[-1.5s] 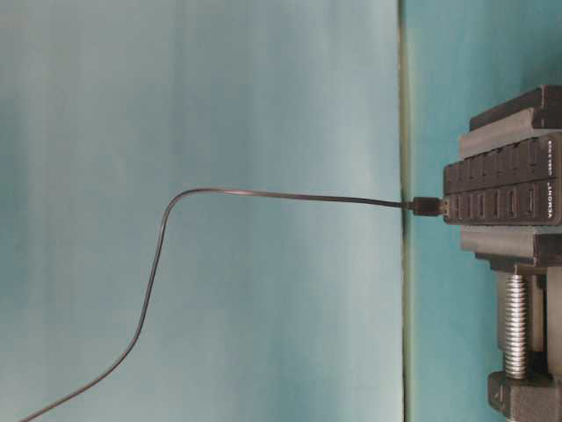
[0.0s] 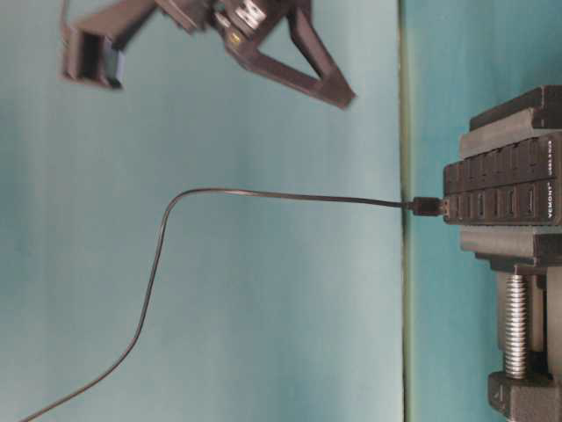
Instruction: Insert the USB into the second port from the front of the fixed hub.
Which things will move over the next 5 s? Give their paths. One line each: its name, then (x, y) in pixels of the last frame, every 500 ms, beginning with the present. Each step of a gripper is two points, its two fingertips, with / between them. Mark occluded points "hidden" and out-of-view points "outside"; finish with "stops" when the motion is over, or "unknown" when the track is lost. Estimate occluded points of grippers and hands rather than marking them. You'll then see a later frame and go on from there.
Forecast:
black robot gripper: (350, 103)/(347, 102) (378, 153)/(375, 152) (397, 168)/(393, 167) (399, 178)/(396, 177) (408, 183)/(400, 180) (414, 195)/(402, 191) (423, 206)/(411, 201) (431, 208)/(420, 204) (432, 210)/(427, 207) stops

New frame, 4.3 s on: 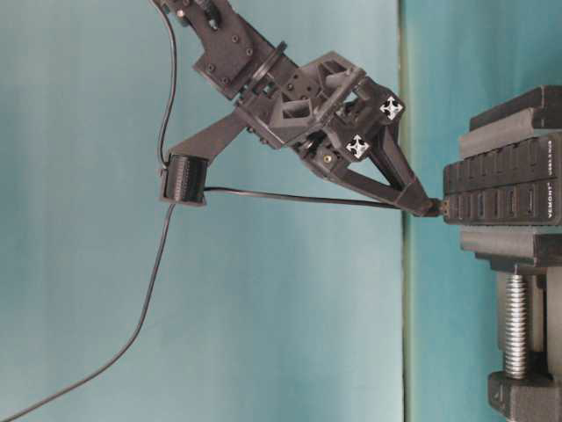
black USB plug with cable: (429, 207) (428, 207) (399, 209) (375, 212) (376, 213) (386, 211) (394, 209) (407, 209) (442, 203) (465, 204) (474, 205)
black robot gripper: (430, 210)/(427, 207) (429, 210)/(425, 207) (398, 211)/(395, 209) (373, 214)/(369, 211) (374, 216)/(370, 213) (383, 214)/(380, 211) (391, 213)/(387, 210) (403, 214)/(400, 210) (439, 209)/(435, 206) (462, 209)/(458, 206) (470, 210)/(466, 207)

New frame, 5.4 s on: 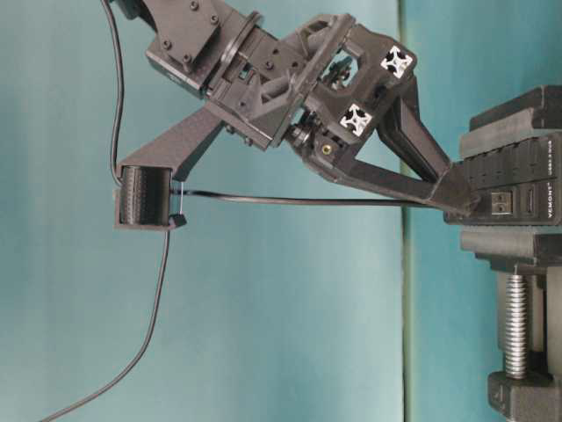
black USB plug with cable: (479, 204) (487, 201) (487, 203) (491, 203) stops
black robot gripper: (475, 208)/(471, 206) (484, 206)/(480, 203) (486, 207)/(481, 205) (491, 207)/(486, 205) (498, 209)/(493, 206) (502, 209)/(495, 206) (506, 209)/(494, 205) (516, 202)/(488, 201) (516, 199)/(477, 198) (492, 202)/(456, 200) (462, 188)/(430, 189)

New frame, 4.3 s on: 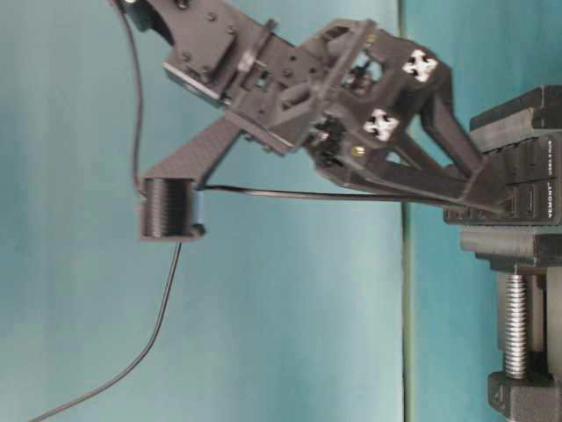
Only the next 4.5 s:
black robot gripper: (504, 207)/(466, 204) (474, 193)/(440, 193) (444, 179)/(413, 183) (436, 163)/(405, 171) (438, 162)/(407, 170) (439, 161)/(408, 169) stops

